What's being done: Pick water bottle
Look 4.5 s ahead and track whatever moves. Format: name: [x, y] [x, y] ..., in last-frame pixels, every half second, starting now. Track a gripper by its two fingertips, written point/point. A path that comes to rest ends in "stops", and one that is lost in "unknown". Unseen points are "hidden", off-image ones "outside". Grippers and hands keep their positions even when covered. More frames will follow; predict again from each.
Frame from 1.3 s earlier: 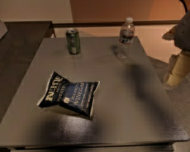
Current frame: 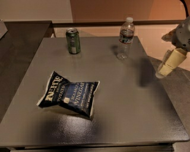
clear plastic water bottle: [126, 40] [126, 40] [126, 40] [126, 40] [126, 40] [126, 40] [126, 40] [125, 40] [125, 39] [130, 27]
robot gripper: [159, 76]/[163, 38] [147, 72]/[156, 42] [140, 65]/[152, 40] [137, 59]/[148, 36] [134, 57]/[142, 34] [130, 53]/[136, 33] [125, 49]/[132, 31] [120, 44]/[126, 31] [119, 39]/[124, 30] [123, 27]/[129, 17]

